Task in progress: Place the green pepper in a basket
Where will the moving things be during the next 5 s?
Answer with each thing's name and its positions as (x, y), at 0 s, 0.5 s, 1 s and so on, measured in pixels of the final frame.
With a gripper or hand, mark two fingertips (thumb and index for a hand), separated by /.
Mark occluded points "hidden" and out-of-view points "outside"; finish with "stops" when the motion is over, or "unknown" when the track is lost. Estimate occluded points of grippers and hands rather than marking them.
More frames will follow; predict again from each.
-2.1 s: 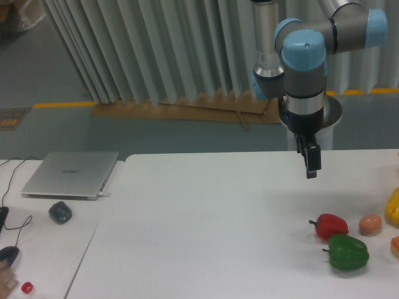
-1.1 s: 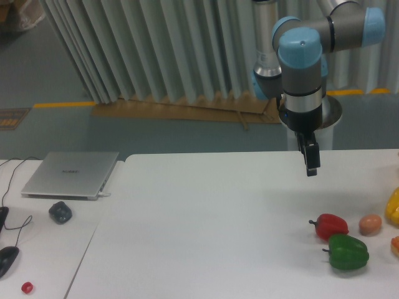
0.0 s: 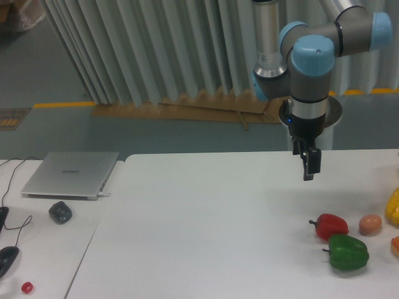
human hand: outside (10, 258)/(7, 249) (12, 262)/(16, 251) stops
gripper: (307, 180)/(297, 157) (333, 175)/(315, 154) (344, 173)/(327, 153) (329, 178)/(314, 157) (325, 197)/(312, 175) (341, 219)/(328, 194) (344, 237)/(332, 210) (351, 253)/(340, 225) (362, 265)/(350, 236) (356, 266)/(347, 236) (350, 269)/(341, 240)

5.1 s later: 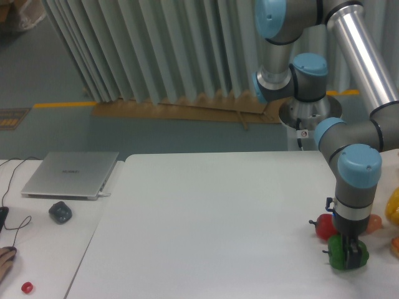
green bell pepper: (348, 252) (347, 251) (349, 247) (362, 230) (380, 215) (398, 206) hidden hidden hidden hidden hidden
gripper: (349, 270)/(341, 240) (345, 266)/(340, 248) (347, 261)/(342, 244) (361, 243)/(356, 227) (379, 225)/(374, 209) outside outside outside outside outside outside

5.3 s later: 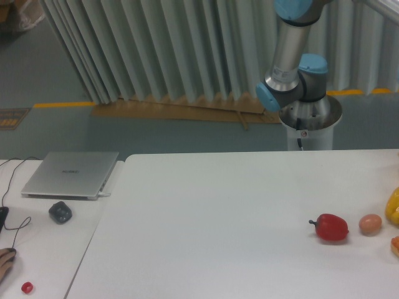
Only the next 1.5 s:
gripper: outside (397, 210)/(389, 183) (357, 205)/(350, 179) (353, 190)/(347, 163)

